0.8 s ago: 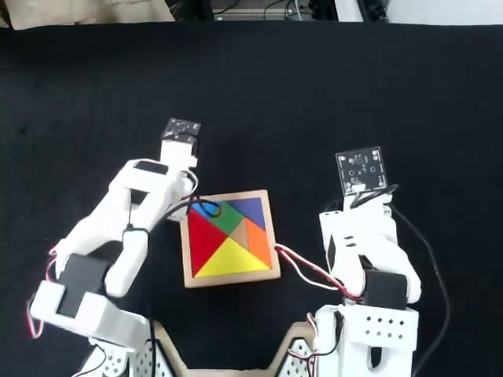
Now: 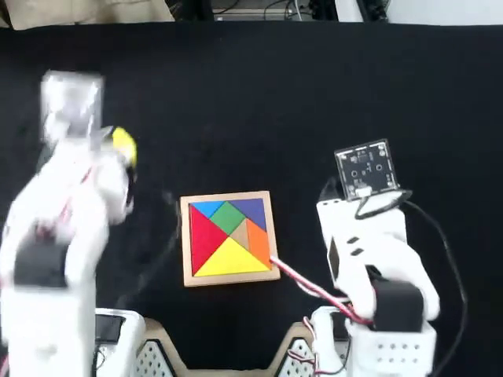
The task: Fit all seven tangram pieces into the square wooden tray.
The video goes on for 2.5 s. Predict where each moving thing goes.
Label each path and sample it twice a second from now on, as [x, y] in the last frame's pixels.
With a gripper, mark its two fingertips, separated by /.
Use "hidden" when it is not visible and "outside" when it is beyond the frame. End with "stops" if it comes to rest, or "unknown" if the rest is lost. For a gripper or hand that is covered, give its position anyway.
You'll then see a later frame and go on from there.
left gripper: [119, 127]/[112, 126] [87, 172]/[83, 172] [104, 203]/[99, 203] [108, 222]/[103, 222] [109, 237]/[104, 237] [110, 246]/[105, 246]
right gripper: [338, 176]/[332, 177] [342, 187]/[335, 188] [335, 221]/[328, 222] [331, 234]/[324, 235] [327, 242]/[320, 243] [325, 247]/[317, 248]

